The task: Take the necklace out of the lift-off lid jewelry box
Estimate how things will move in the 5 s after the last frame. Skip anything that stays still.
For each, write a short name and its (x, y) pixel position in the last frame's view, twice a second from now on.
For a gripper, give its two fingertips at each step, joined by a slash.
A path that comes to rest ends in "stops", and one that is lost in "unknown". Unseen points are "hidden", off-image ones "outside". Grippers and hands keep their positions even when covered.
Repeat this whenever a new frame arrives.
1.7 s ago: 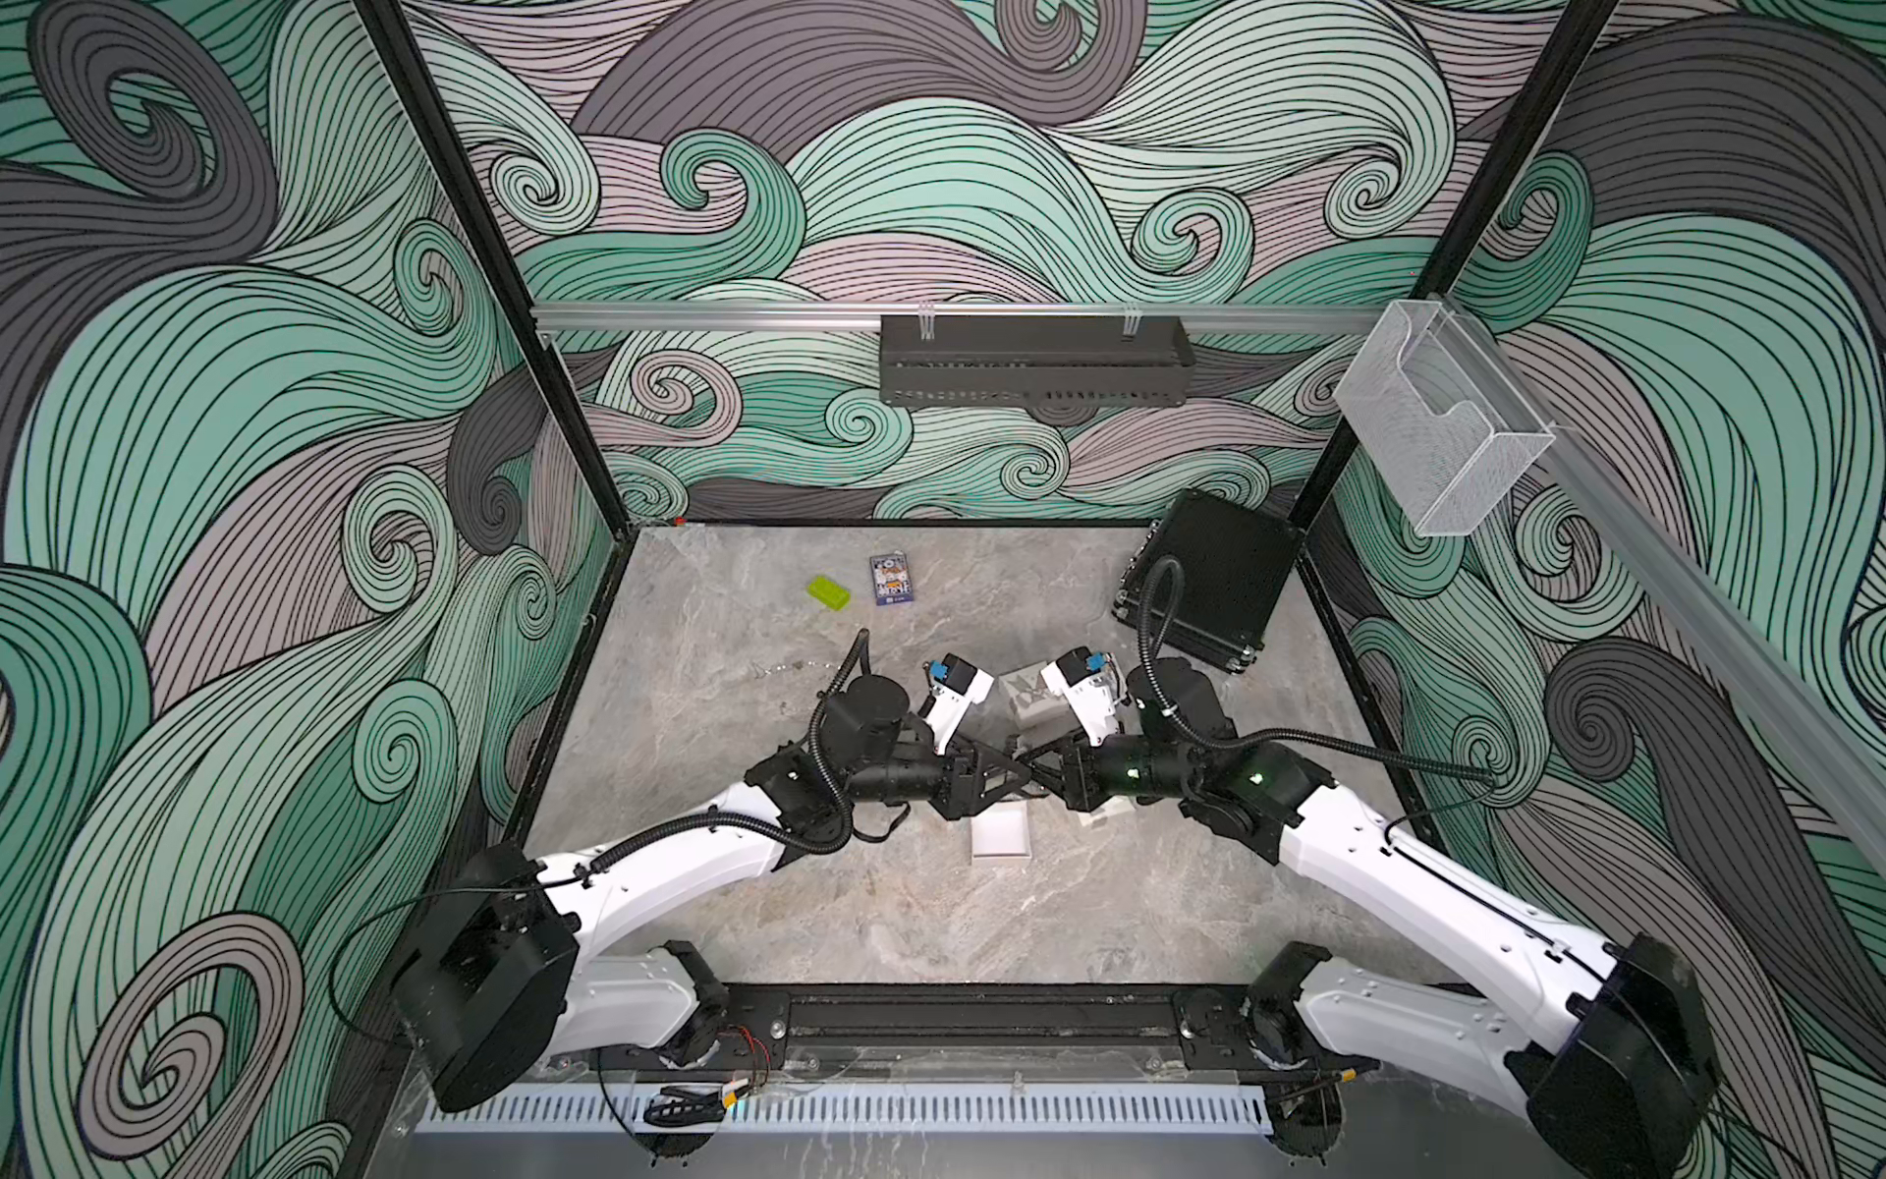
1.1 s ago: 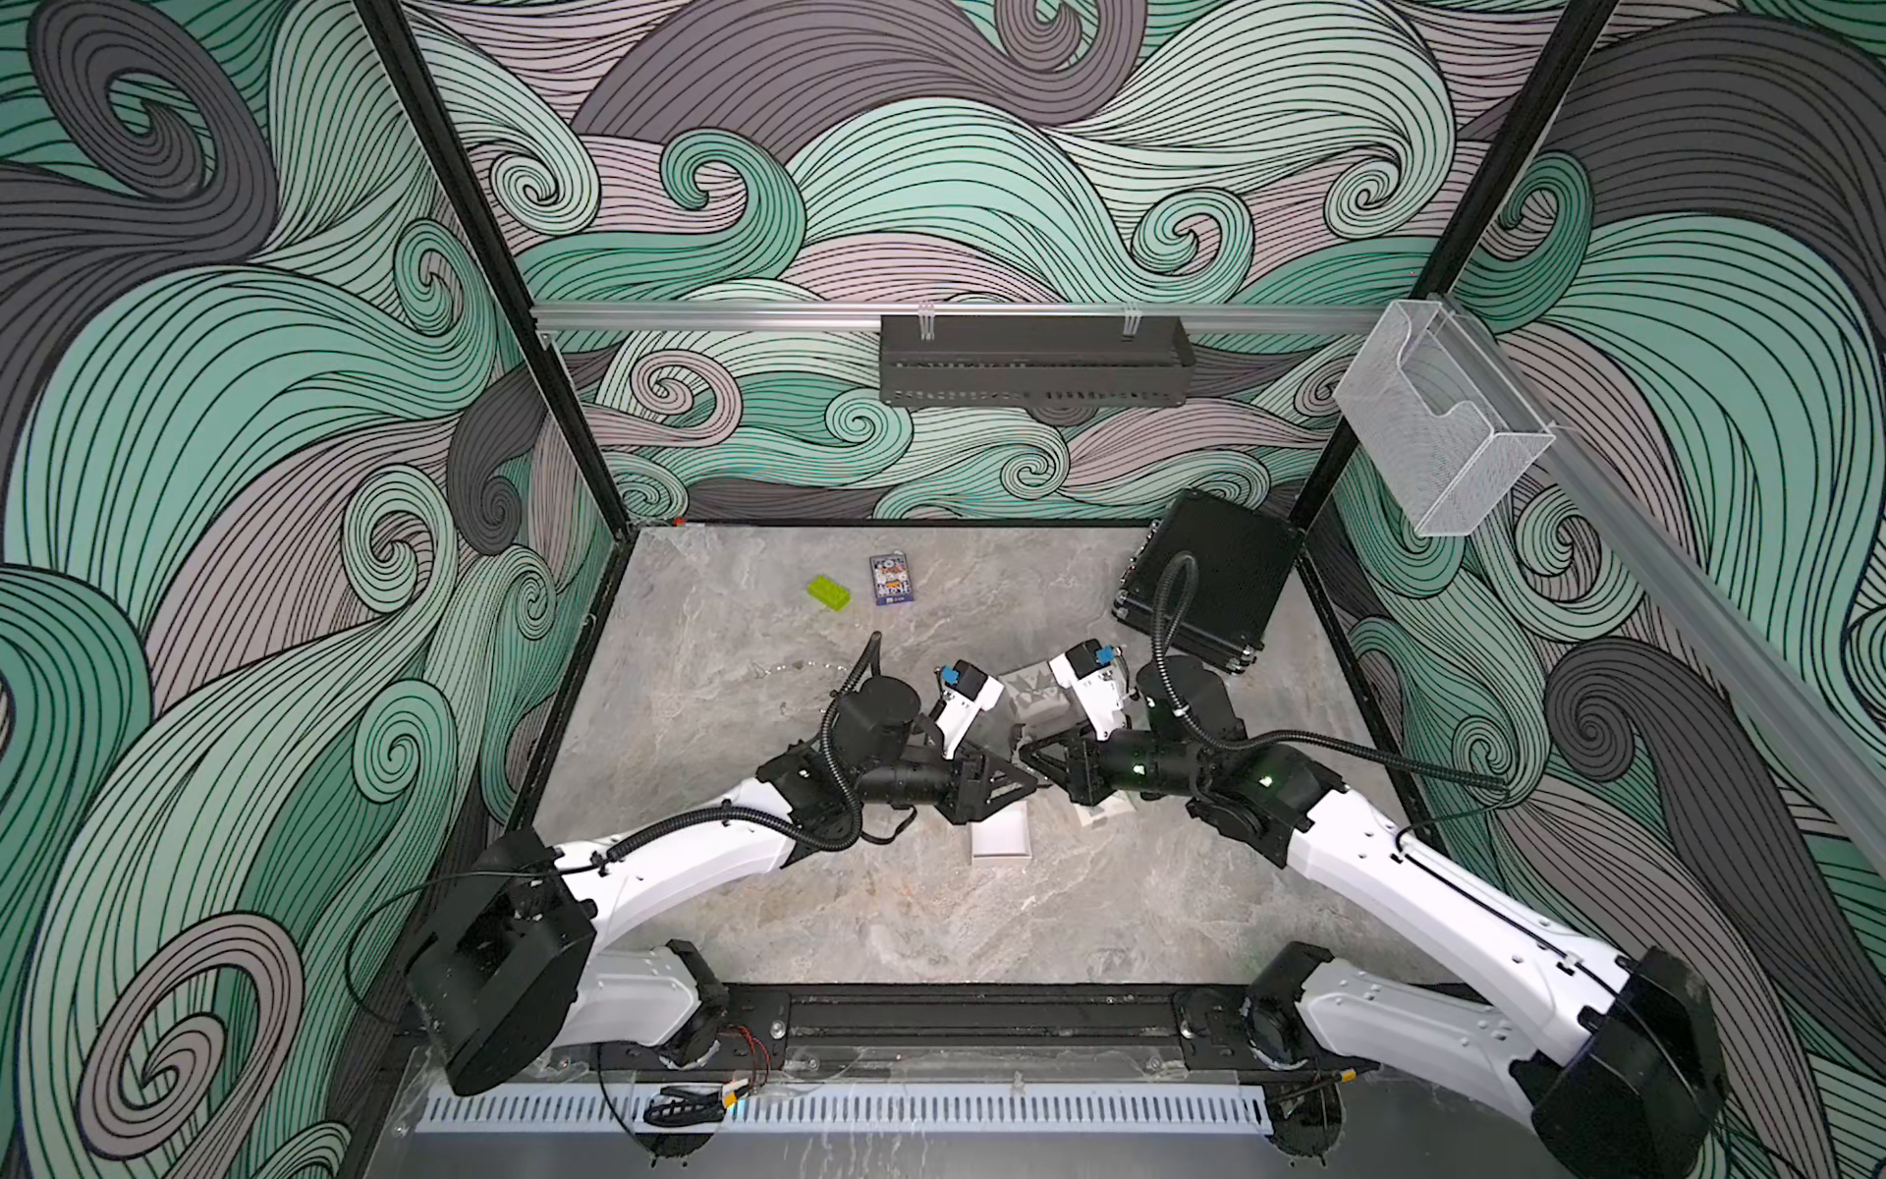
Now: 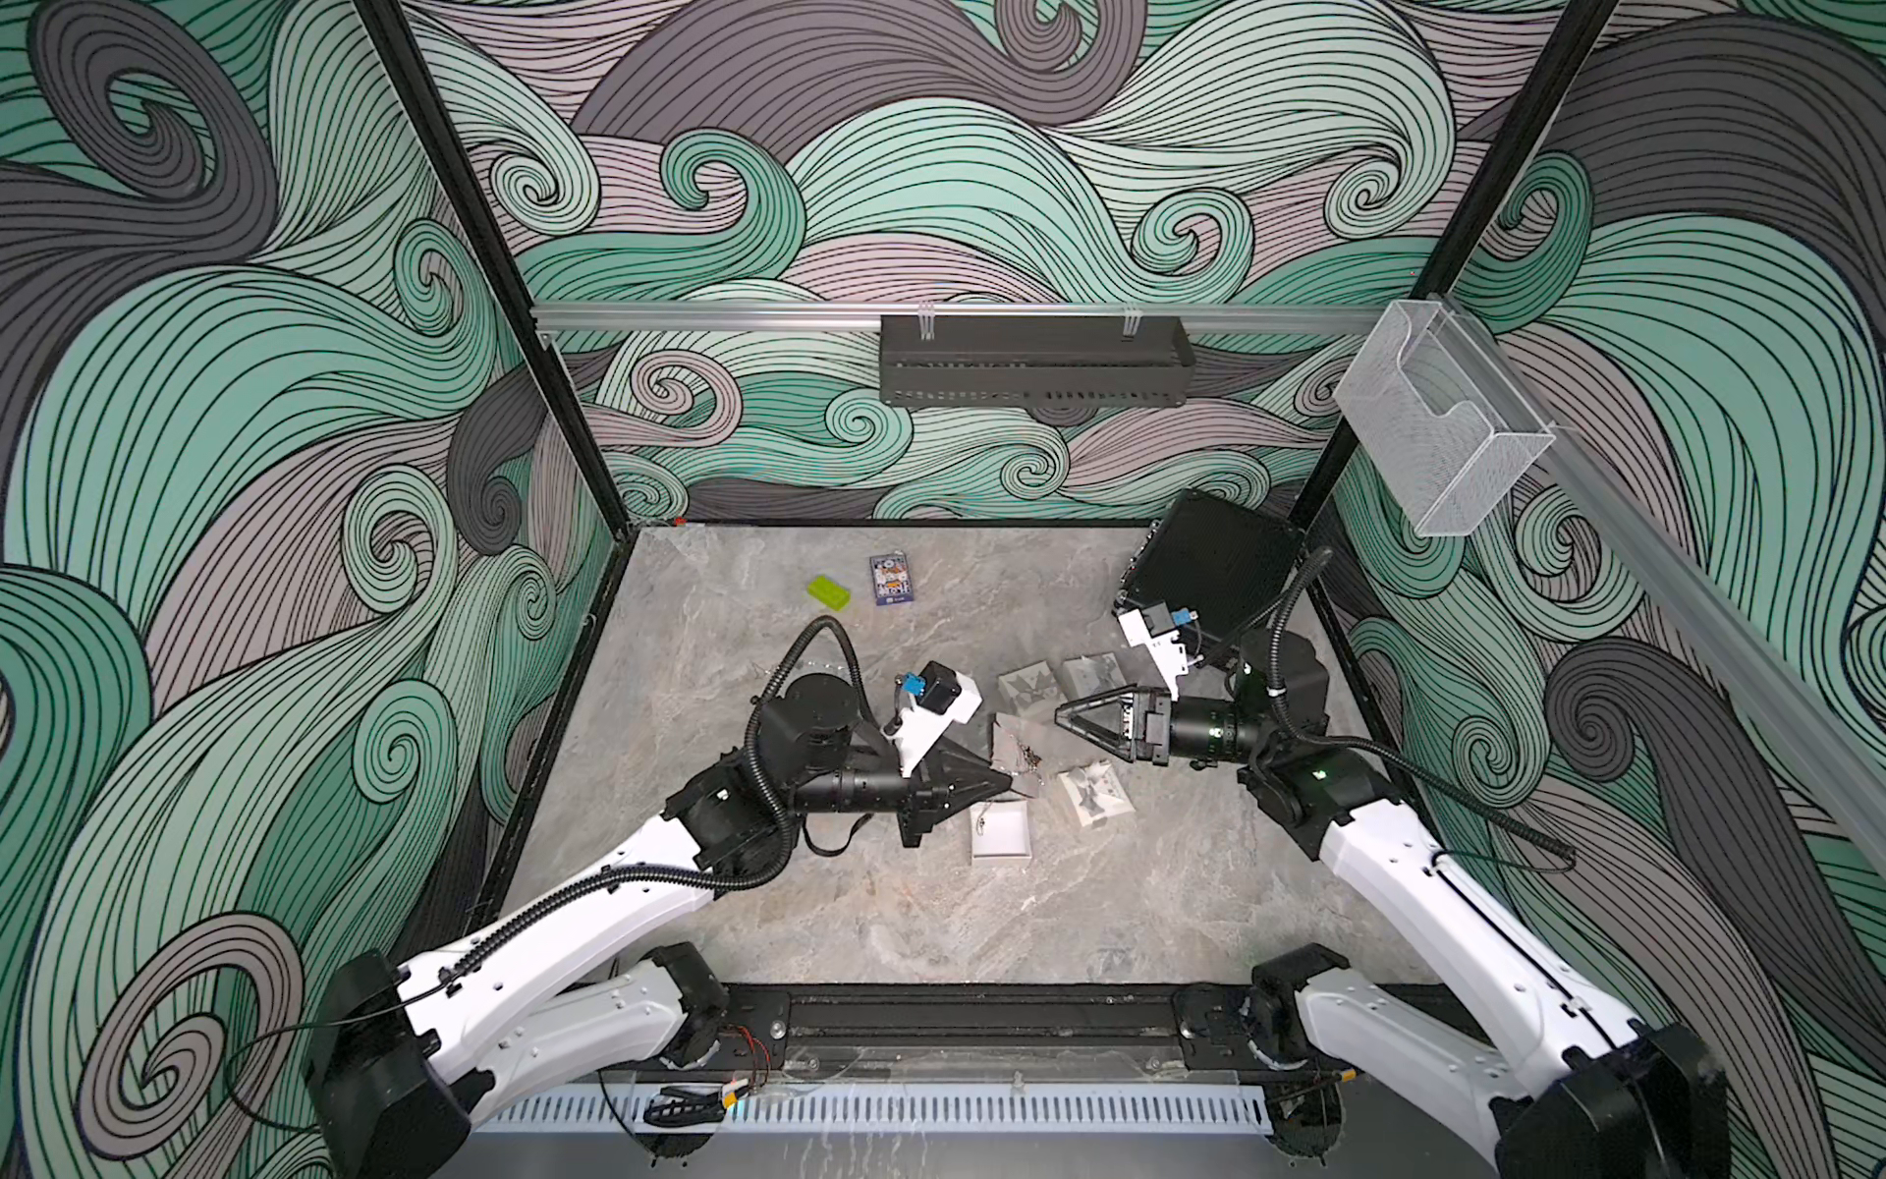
thin silver necklace: (1023, 775) (1025, 775) (1031, 770) (1041, 761) (1044, 763) (1043, 771) (1038, 777) (1035, 778) (1010, 771) (983, 766) (975, 749)
robot's left gripper: (1008, 779)/(1009, 782) (1020, 771)/(1021, 775) (1023, 771)/(1024, 774) (997, 766)/(1013, 806) (973, 748)/(1002, 795) (996, 748)/(1018, 789) (1008, 745)/(1023, 777) (1013, 757)/(1014, 760) (970, 746)/(972, 749) (957, 747)/(958, 750) (940, 725)/(943, 727)
robot's right gripper: (1057, 715)/(1062, 711) (1049, 738)/(1046, 730) (1046, 734)/(1044, 732) (1054, 730)/(1054, 729) (1054, 735)/(1055, 734) (1050, 744)/(1050, 743) (1047, 752)/(1047, 751) (1044, 750)/(1044, 749) (1052, 750)/(1052, 750) (1055, 754)/(1056, 753) (1064, 759)/(1065, 758)

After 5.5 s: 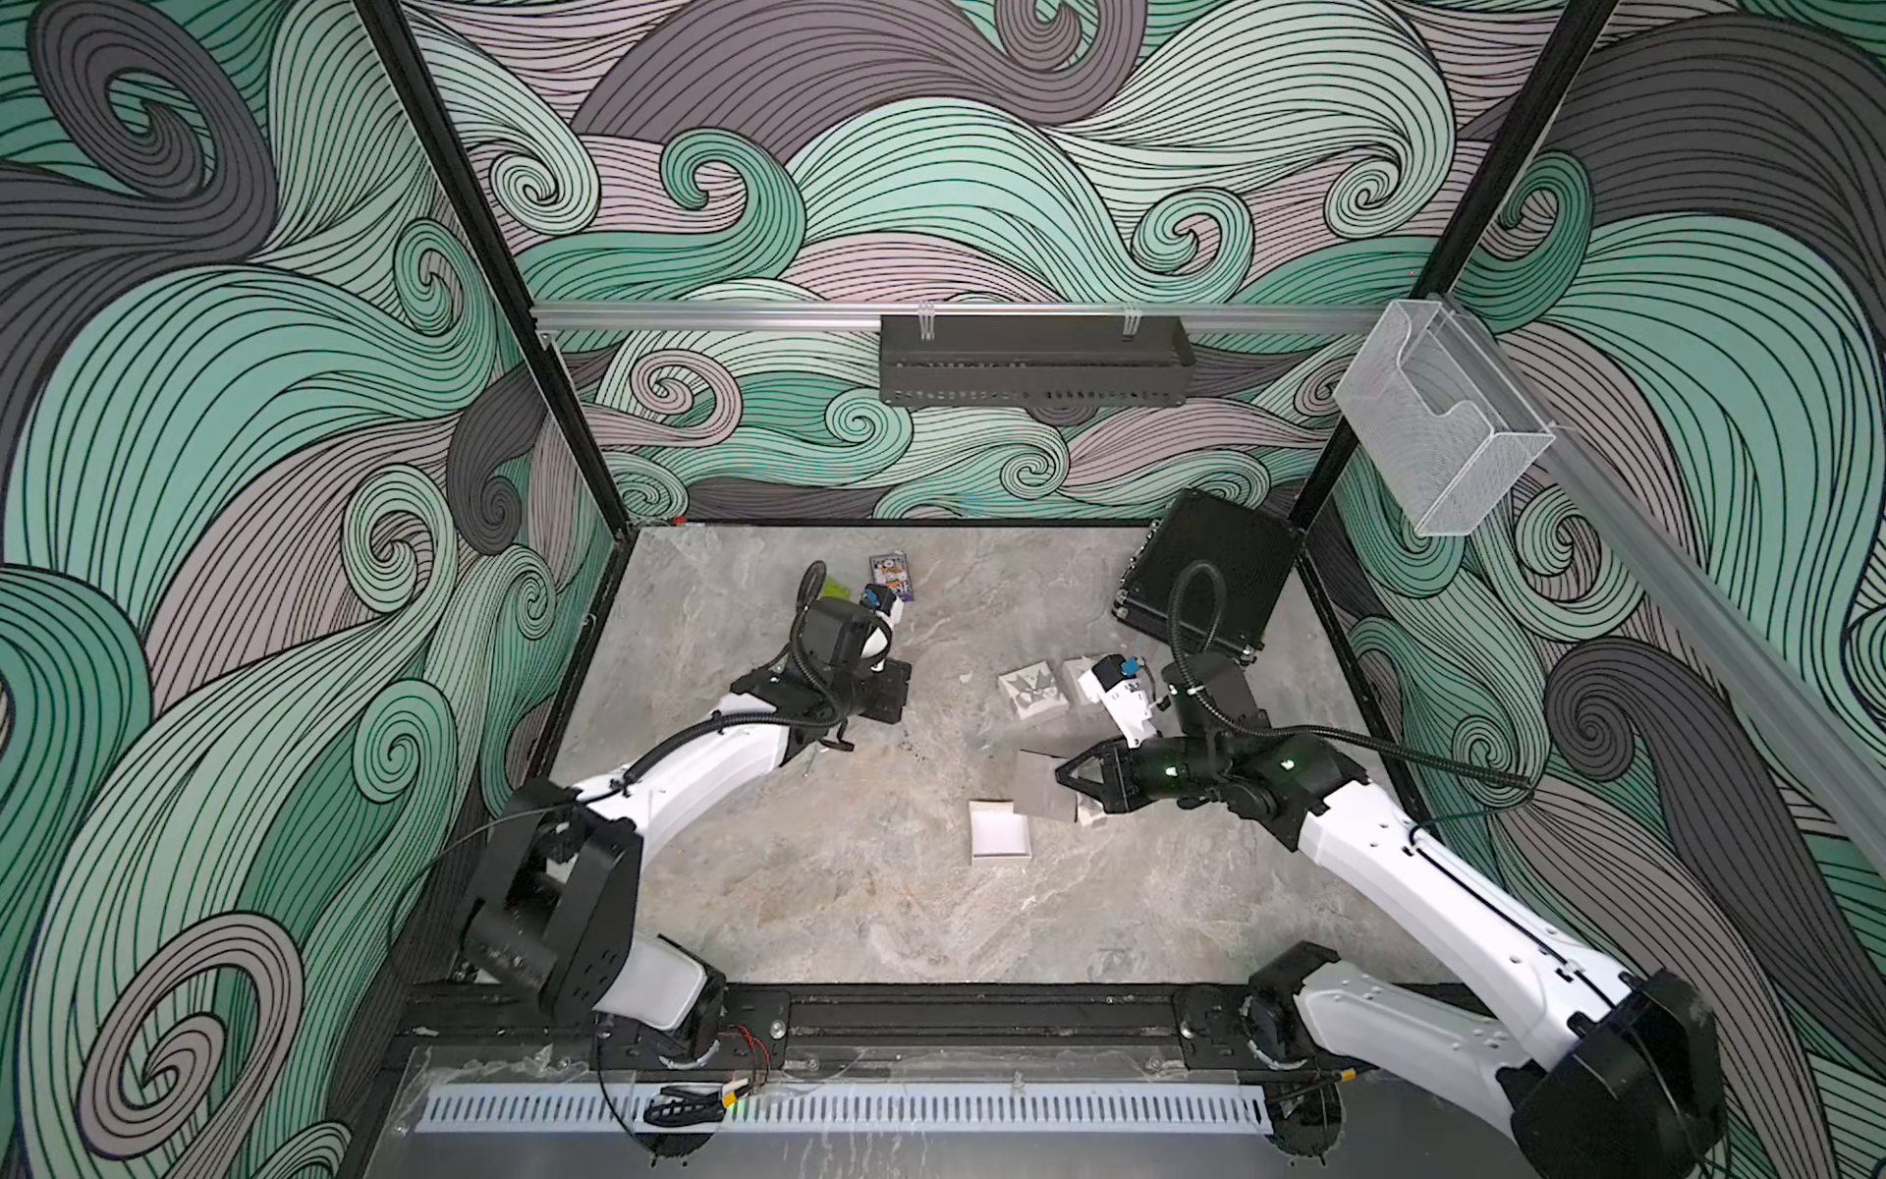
gray square foam insert: (1046, 784) (1035, 814) (1022, 835) (1014, 814) (1007, 807) (997, 822) stops
thin silver necklace: (908, 716) hidden hidden hidden hidden (840, 675) stops
robot's left gripper: (899, 678)/(901, 678) (893, 691)/(895, 691) (876, 729)/(898, 726) (848, 711)/(888, 707) (861, 733)/(896, 735) (902, 802)/(927, 812) (929, 836)/(948, 846) (918, 815)/(937, 823) (896, 794)/(919, 802) (880, 784)/(905, 792) (870, 784)/(894, 792)
robot's right gripper: (1059, 777)/(1060, 776) (1040, 807)/(1042, 807) (1031, 829)/(1032, 829) (1022, 801)/(1023, 801) (1018, 793)/(1020, 793) (1012, 814)/(1014, 814) (1005, 823)/(1010, 822) (1003, 822)/(1031, 810) (993, 810)/(1008, 803) (980, 828)/(992, 822) (983, 839)/(996, 832)

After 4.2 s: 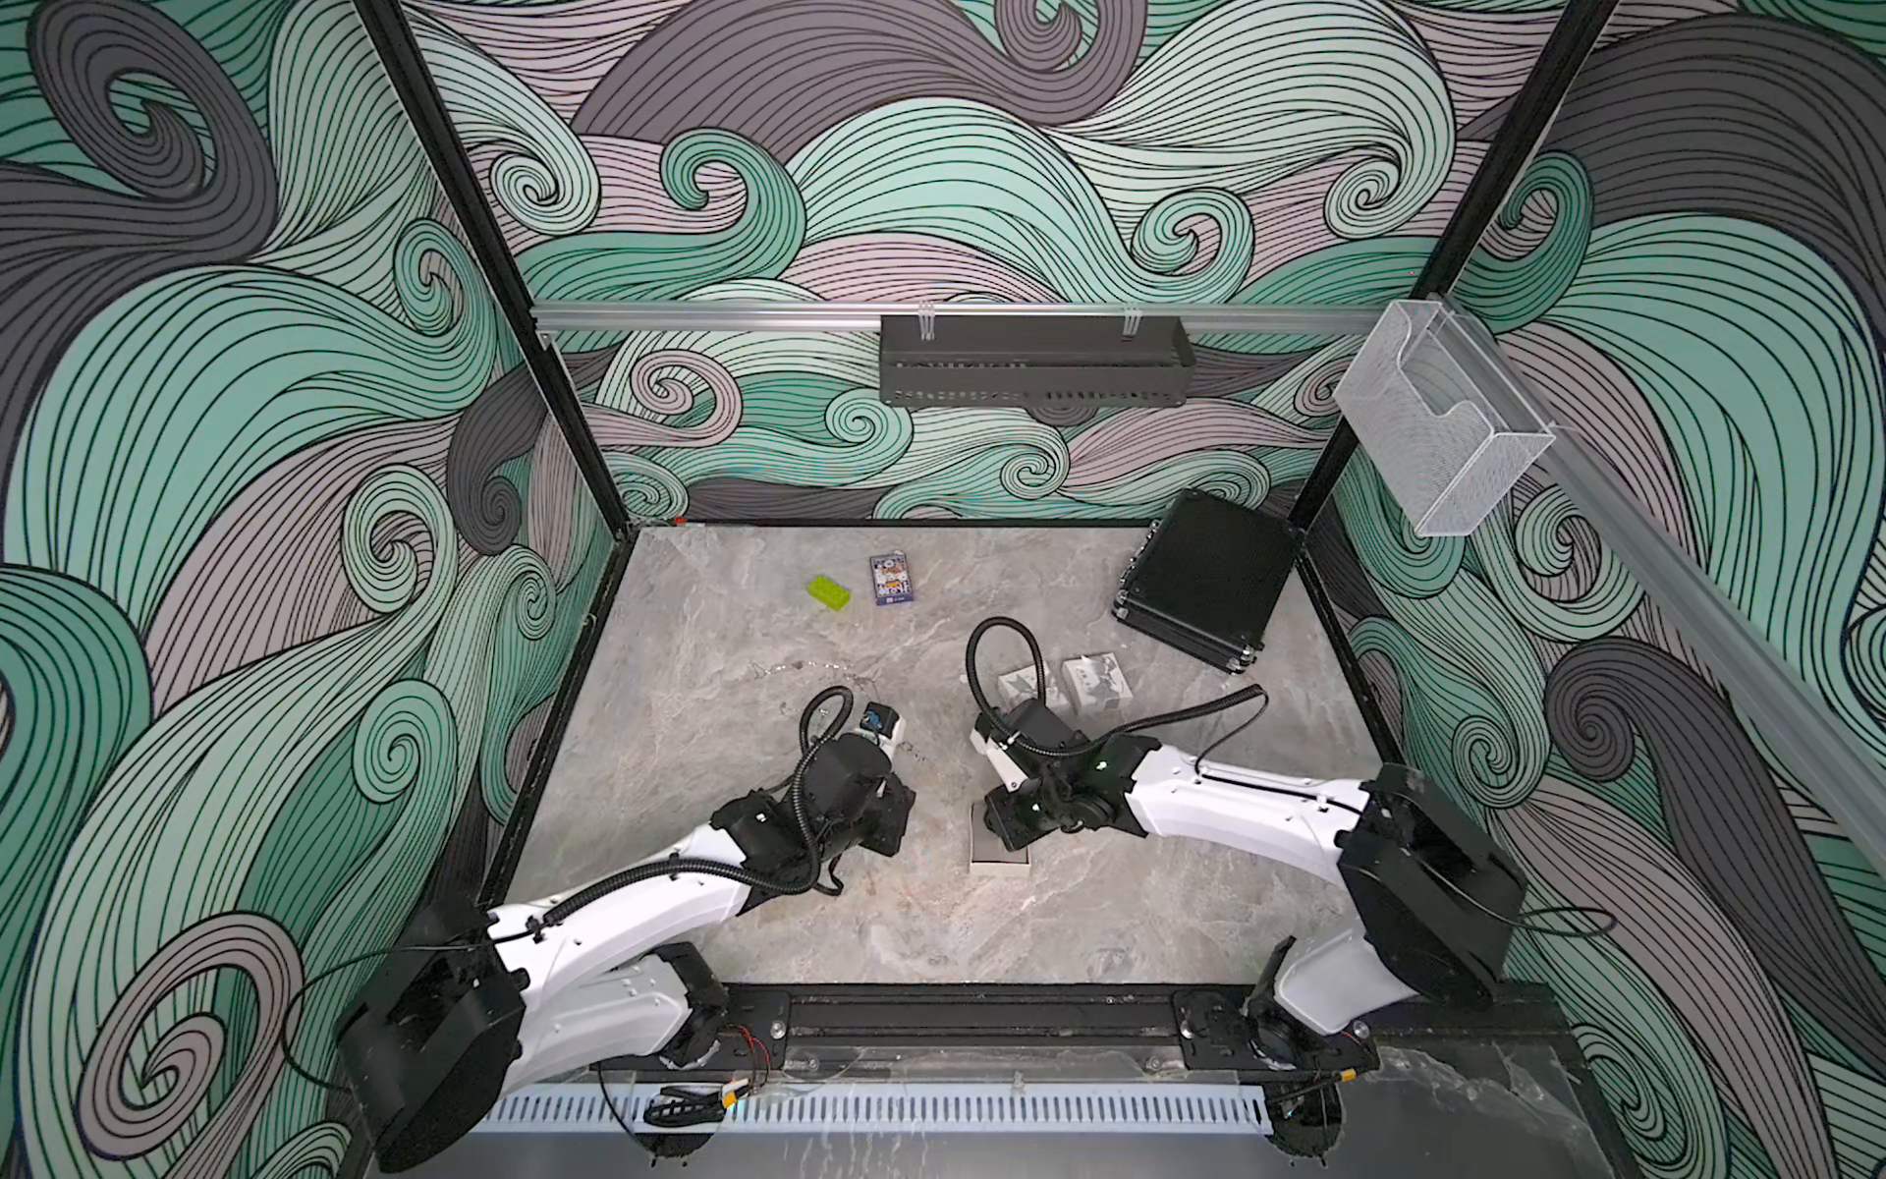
robot's left gripper: (888, 789)/(912, 798) (877, 781)/(901, 789) (870, 784)/(894, 793) (897, 798)/(925, 809) (908, 801)/(934, 811) (906, 816)/(930, 824) (919, 816)/(943, 825) (931, 827)/(954, 837) (931, 829)/(954, 838) (927, 829)/(949, 837) (930, 808)/(954, 815)
robot's right gripper: (987, 824)/(1000, 817) (979, 836)/(990, 831) (983, 829)/(996, 822) (978, 825)/(989, 818) (983, 816)/(988, 814) (975, 805)/(977, 804) (972, 799)/(974, 798) (964, 796)/(966, 795) (965, 801)/(968, 800) (973, 791)/(988, 783) (982, 817)/(993, 809)

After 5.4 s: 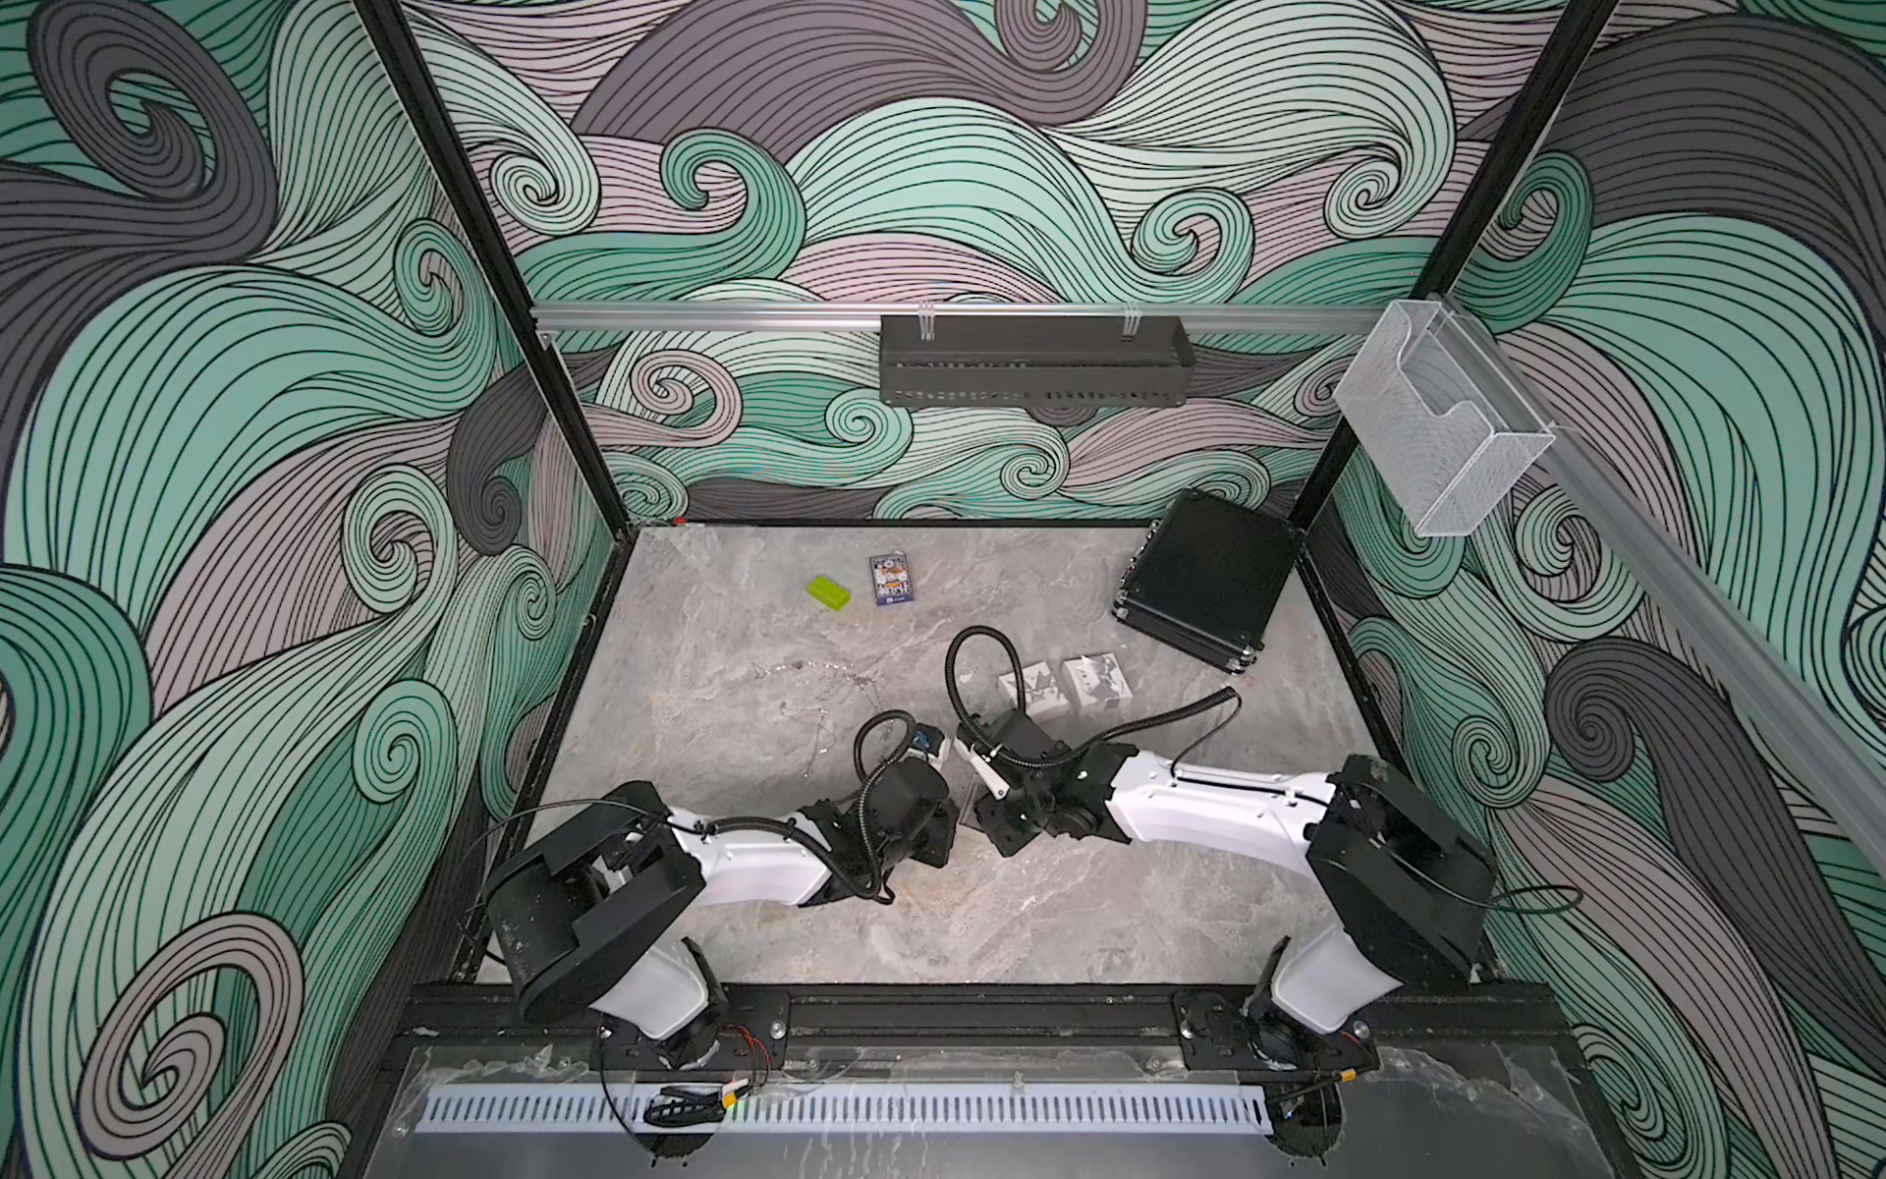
robot's left gripper: (932, 806)/(955, 814) (937, 811)/(960, 818) (936, 817)/(958, 824) (939, 817)/(961, 824) (938, 816)/(959, 822) (909, 798)/(935, 806) (879, 777)/(910, 787) (879, 784)/(910, 794) (895, 798)/(929, 814) stops
robot's right gripper: (981, 822)/(999, 808) (977, 820)/(998, 806) (978, 811)/(980, 810) (973, 808)/(982, 804) (985, 792)/(1003, 782) (1015, 817)/(1016, 815) (1016, 829)/(1017, 828) (1000, 807)/(1025, 789) (1061, 784)/(1122, 759) (1060, 799)/(1123, 776) (1062, 802)/(1119, 786)

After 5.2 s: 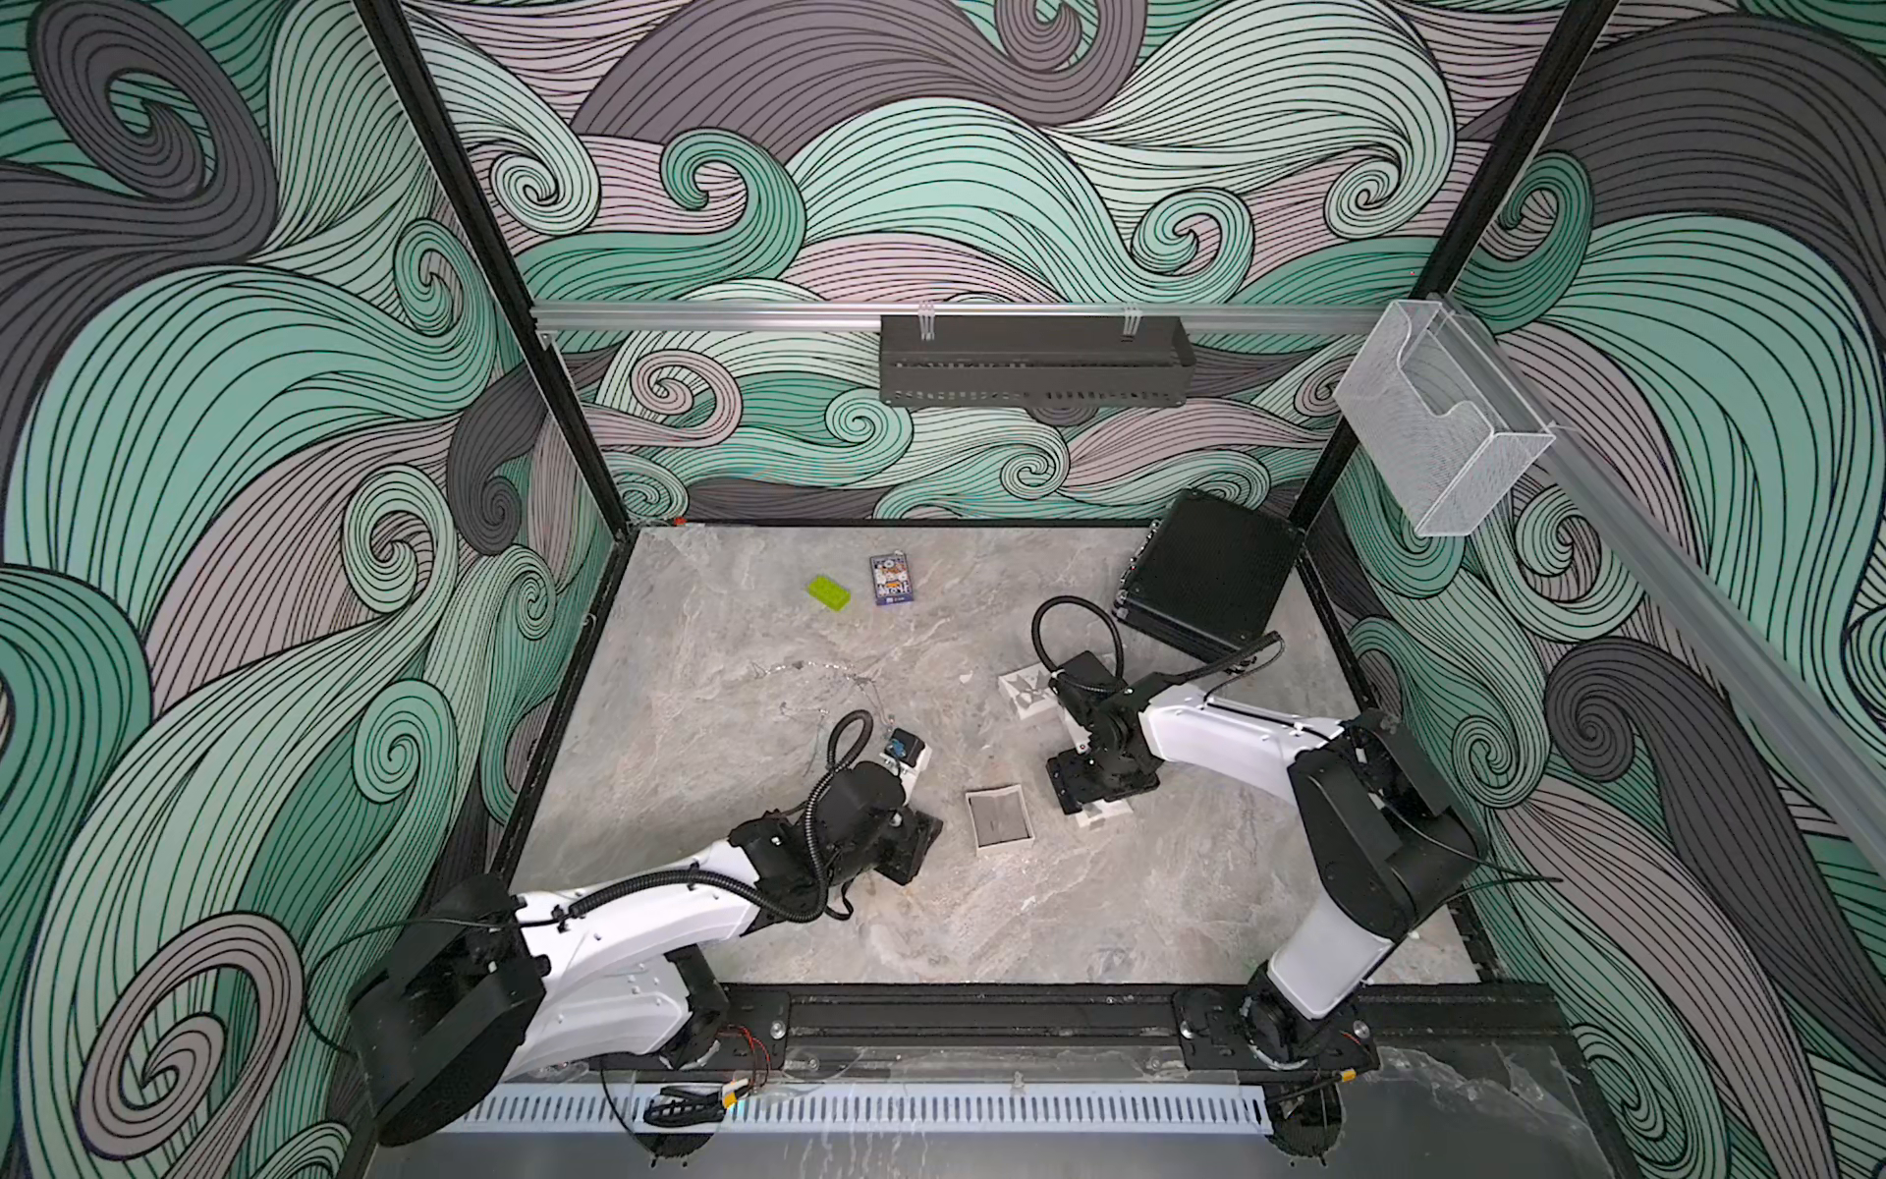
white box lid with silver bow: (1096, 793) (1062, 788) (1034, 796) (1023, 808) (1020, 811) (1010, 810) stops
robot's left gripper: (906, 809)/(939, 826) (917, 816)/(946, 830) (931, 820)/(959, 834) (946, 827)/(973, 842) (941, 817)/(968, 831) (943, 812)/(970, 826) (941, 811)/(968, 824) (935, 805)/(963, 818) stops
robot's right gripper: (1064, 801)/(1117, 787) (1031, 779)/(1081, 773) (1003, 792)/(1052, 791) (997, 804)/(1046, 803) (992, 808)/(1041, 803) (977, 813)/(1027, 802) stops

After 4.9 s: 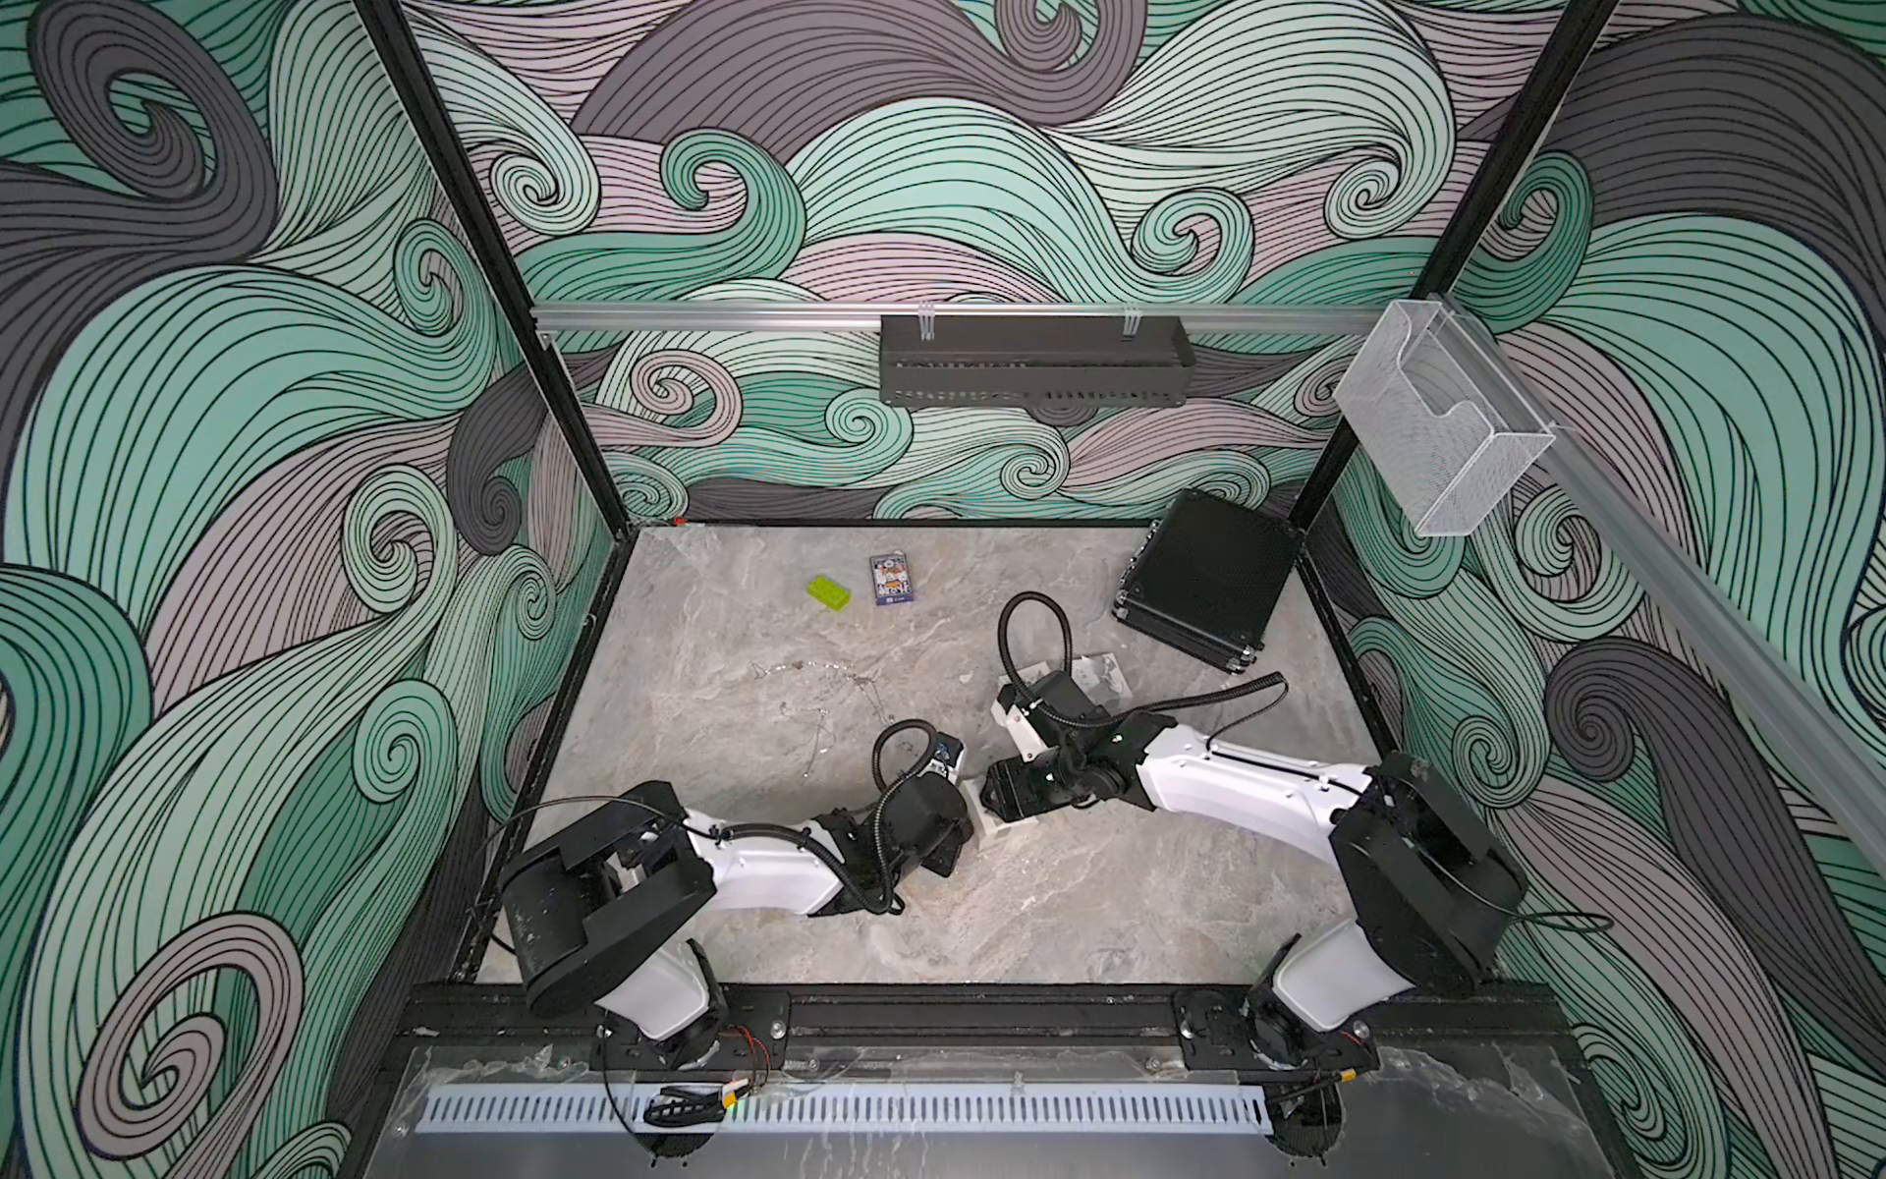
robot's left gripper: (933, 802)/(961, 815) (898, 779)/(928, 790) (913, 809)/(941, 821) (943, 818)/(963, 828) (951, 817)/(967, 826) (951, 817)/(968, 825) (915, 790)/(934, 797) (888, 789)/(909, 796) (820, 741)/(862, 745) (686, 696)/(754, 681) (679, 687)/(746, 675)
robot's right gripper: (984, 801)/(1022, 791) (981, 802)/(1019, 790) (982, 806)/(1031, 788) (988, 821)/(1033, 809) (983, 820)/(1023, 811) (983, 820)/(1023, 812) (992, 821)/(1036, 808) (979, 791)/(1020, 775) (984, 801)/(1031, 777) (1091, 672)/(1158, 664) (1172, 675)/(1244, 684)

